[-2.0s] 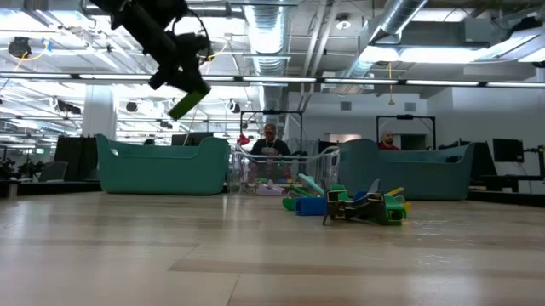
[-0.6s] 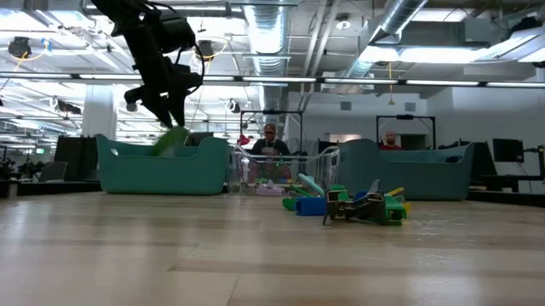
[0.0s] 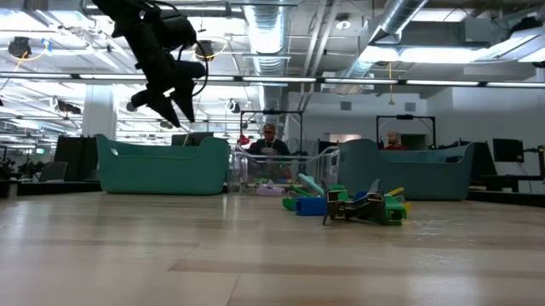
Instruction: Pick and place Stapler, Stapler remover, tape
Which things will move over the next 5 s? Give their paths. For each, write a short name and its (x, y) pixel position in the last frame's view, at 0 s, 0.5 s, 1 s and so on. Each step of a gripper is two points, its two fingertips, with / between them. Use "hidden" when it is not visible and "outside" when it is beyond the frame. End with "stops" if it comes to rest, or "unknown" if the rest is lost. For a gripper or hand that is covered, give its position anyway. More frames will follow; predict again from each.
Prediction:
robot's left gripper: (179, 127)/(192, 122) (233, 75)/(238, 58) (227, 28)/(228, 12) (224, 16)/(224, 2) stops
robot's right gripper: outside outside outside (333, 14)/(332, 27) (342, 52)/(340, 63) (355, 33)/(351, 47) outside/(394, 11) outside/(413, 11) (430, 41)/(408, 66) (401, 110)/(387, 124) (389, 157)/(384, 164)

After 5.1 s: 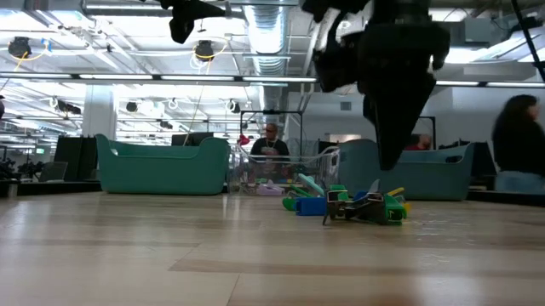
robot's right gripper: (389, 168)/(387, 172) (389, 198)/(387, 194) (387, 202)/(386, 197) (386, 201)/(386, 198) (386, 193)/(386, 192) (373, 112)/(375, 116) (378, 55)/(377, 66) (391, 85)/(383, 109) (396, 149)/(385, 163) (398, 170)/(387, 181) (403, 186)/(391, 195)

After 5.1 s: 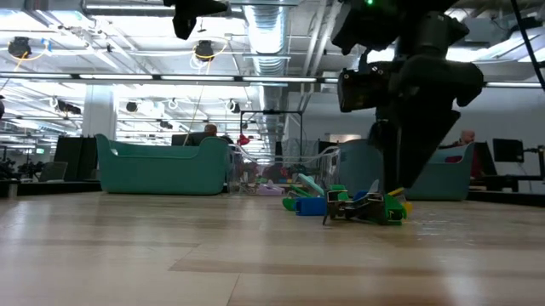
yellow staple remover: (397, 201) (397, 201) (397, 201) (397, 201) (397, 201) (398, 200) (402, 199) (370, 150) (364, 126) (375, 129) (381, 132)
robot's right gripper: (401, 187)/(388, 195) (396, 191)/(386, 196) (398, 194)/(392, 197) (399, 195)/(394, 197) (399, 195)/(394, 197) (398, 195)/(394, 197) (404, 190)/(400, 192) (376, 139)/(375, 142) (367, 119)/(369, 121) (375, 124)/(379, 125) (382, 127)/(385, 128)

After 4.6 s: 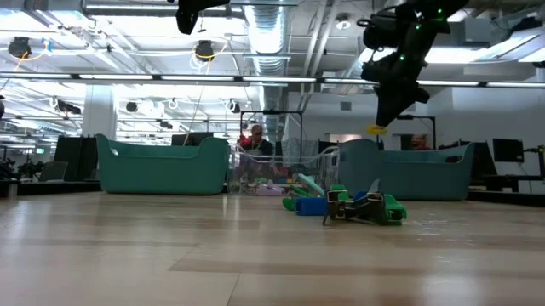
robot's right gripper: (378, 125)/(381, 126) (382, 127)/(386, 128) (381, 132)/(385, 132) (367, 150)/(371, 150) (365, 157)/(370, 157) (357, 146)/(367, 147) (354, 99)/(360, 103) (351, 67)/(350, 79) (350, 62)/(348, 75) (323, 105)/(322, 115) (325, 132)/(320, 144)

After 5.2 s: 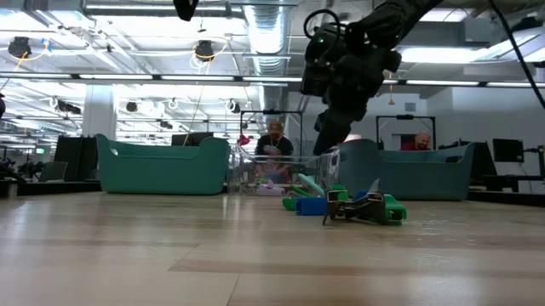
light teal staple remover: (311, 186) (311, 186) (311, 186) (311, 186) (311, 186) (311, 186) (311, 186) (311, 186) (311, 186) (310, 184) (302, 169)
robot's right gripper: (319, 143)/(314, 153) (314, 167)/(311, 175) (311, 169)/(308, 175) (310, 170)/(308, 175) (308, 162)/(306, 167) (314, 127)/(314, 137) (323, 154)/(326, 157) (314, 199)/(323, 198) (309, 196)/(318, 196) (312, 196)/(315, 196) (294, 165)/(297, 166)

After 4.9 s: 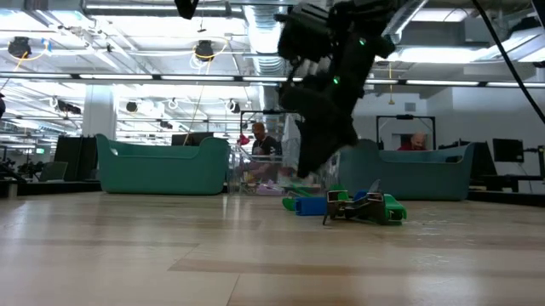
light teal staple remover: (302, 173) (303, 149) (301, 127) (298, 107) (295, 119) (295, 133) (295, 147) (294, 150) (301, 159) (310, 168) (319, 182)
robot's right gripper: (299, 176)/(302, 177) (292, 143)/(294, 144) (296, 125)/(298, 126) (296, 105)/(298, 106) (297, 117)/(299, 118) (289, 144)/(292, 145) (298, 148)/(300, 149) (294, 147)/(296, 148) (301, 160)/(303, 160) stops

